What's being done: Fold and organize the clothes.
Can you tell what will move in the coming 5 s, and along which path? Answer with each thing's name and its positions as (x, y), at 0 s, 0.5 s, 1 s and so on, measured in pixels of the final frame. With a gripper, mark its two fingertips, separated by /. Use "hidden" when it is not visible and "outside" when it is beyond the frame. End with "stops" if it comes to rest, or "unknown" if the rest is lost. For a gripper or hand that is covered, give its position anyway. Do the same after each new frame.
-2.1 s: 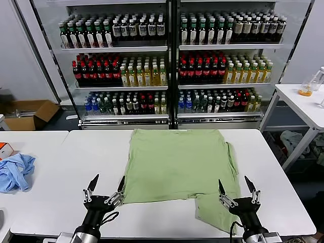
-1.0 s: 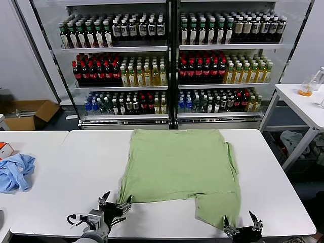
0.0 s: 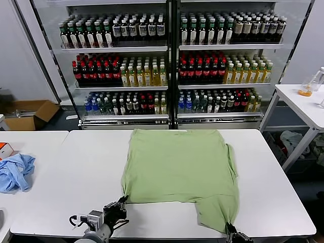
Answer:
green polo shirt: (183, 171) (182, 171) (180, 170) (180, 172) (180, 172) (180, 172) (180, 171) (180, 171) (178, 168) (177, 162) (176, 156)
robot's left gripper: (125, 196)/(127, 196) (124, 192)/(125, 192) (119, 185)/(120, 185) (118, 182)/(119, 182) (117, 182)/(119, 182) (120, 185)/(121, 185) (120, 186)/(121, 186) (118, 185)/(119, 185) (115, 182)/(116, 182) (116, 177)/(117, 177) (118, 169)/(119, 169)
robot's right gripper: (230, 224)/(228, 224) (232, 208)/(230, 209) (239, 191)/(237, 191) (239, 179)/(237, 179) (232, 209)/(218, 211) (228, 227)/(206, 230) (220, 229)/(212, 230) (222, 219)/(220, 219) (232, 195)/(230, 196) (235, 168)/(234, 169) (234, 150)/(233, 151)

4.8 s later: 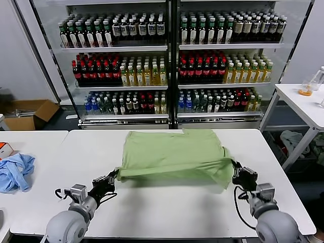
green polo shirt: (177, 156) (176, 156) (176, 156) (176, 156) (176, 156) (175, 158) (176, 165) (177, 176) (176, 186) stops
robot's left gripper: (116, 171)/(117, 171) (120, 166)/(122, 167) (117, 161)/(129, 163) (115, 167)/(133, 169) (119, 170)/(132, 171) (125, 172)/(128, 172) (125, 177)/(127, 177) (122, 191)/(123, 191) (113, 207)/(116, 207) (97, 192)/(113, 194) (97, 167)/(116, 169)
robot's right gripper: (236, 156)/(234, 156) (232, 148)/(230, 149) (239, 154)/(226, 157) (240, 174)/(221, 177) (231, 177)/(220, 177) (226, 176)/(225, 177) (230, 184)/(228, 185) (238, 201)/(236, 201) (242, 207)/(235, 209) (248, 181)/(228, 186) (238, 153)/(219, 157)

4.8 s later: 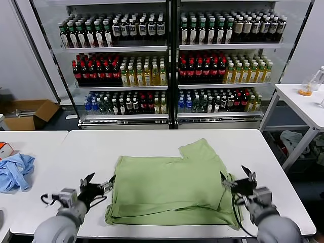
green polo shirt: (176, 188) (176, 188) (176, 188) (176, 187) (175, 187) (175, 187) (176, 186) (177, 190) (176, 196) (175, 198) (175, 198)
robot's left gripper: (94, 176)/(114, 178) (106, 158)/(124, 160) (114, 154)/(131, 156) (115, 156)/(130, 158) (121, 161)/(126, 161) (125, 161)/(126, 161) (123, 155)/(124, 155) (119, 160)/(120, 160) (122, 173)/(124, 173) (119, 179)/(125, 180) (108, 181)/(126, 181)
robot's right gripper: (243, 163)/(222, 168) (231, 143)/(213, 146) (219, 138)/(203, 141) (212, 144)/(199, 146) (206, 148)/(202, 148) (202, 146)/(201, 146) (209, 141)/(208, 141) (218, 148)/(216, 148) (224, 167)/(223, 167) (226, 176)/(219, 177) (231, 179)/(213, 182)

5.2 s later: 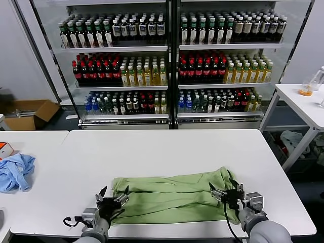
green polo shirt: (175, 198) (175, 198) (175, 198) (175, 198) (175, 198) (174, 198) (174, 198) (174, 198) (174, 198) (170, 196) (154, 196)
robot's left gripper: (107, 185)/(127, 184) (108, 190)/(128, 190) (113, 194)/(125, 194) (118, 193)/(121, 193) (97, 187)/(100, 187) (86, 184)/(94, 183) (103, 190)/(122, 188) (110, 193)/(129, 192) (114, 193)/(123, 192) (115, 191)/(117, 191) (96, 190)/(98, 189)
robot's right gripper: (231, 180)/(212, 183) (232, 179)/(212, 183) (232, 179)/(213, 183) (234, 177)/(214, 181) (235, 175)/(215, 179) (234, 175)/(214, 179) (234, 176)/(214, 179) (235, 176)/(214, 179) (235, 174)/(214, 179) (235, 174)/(215, 178) (236, 172)/(215, 176)

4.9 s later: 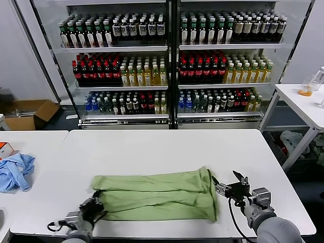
green polo shirt: (157, 196) (143, 195) (146, 194) (156, 194) (158, 194) (158, 194) (158, 194) (158, 194) (160, 194) (145, 193) (131, 191)
robot's left gripper: (103, 190)/(104, 190) (73, 180)/(74, 179) (107, 167)/(108, 167) (161, 170)/(162, 170) (186, 175)/(195, 175) (166, 175)/(184, 175) (120, 179)/(138, 178) (122, 189)/(139, 187) (132, 191)/(142, 189) (138, 190)/(139, 190) (126, 183)/(127, 182)

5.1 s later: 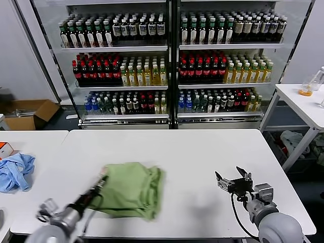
green polo shirt: (128, 191) (129, 181) (130, 172) (157, 177) (179, 183) (185, 184) (190, 185) (194, 184) (198, 181) (201, 179) (203, 176)
robot's left gripper: (117, 180)/(117, 180) (73, 160)/(75, 159) (127, 158)/(128, 159) (176, 169)/(177, 169) (207, 175)/(208, 175) (211, 173)/(215, 173) (183, 160)/(197, 161) (132, 159)/(150, 159) (115, 166)/(134, 165) (108, 170)/(128, 168) (106, 169)/(126, 168)
robot's right gripper: (239, 168)/(219, 172) (238, 168)/(217, 172) (240, 168)/(220, 172) (242, 167)/(221, 171) (244, 167)/(223, 170) (246, 167)/(225, 170) (242, 170)/(221, 172) (237, 177)/(219, 178) (223, 177)/(217, 177) (225, 165)/(223, 165) (230, 158)/(224, 159)

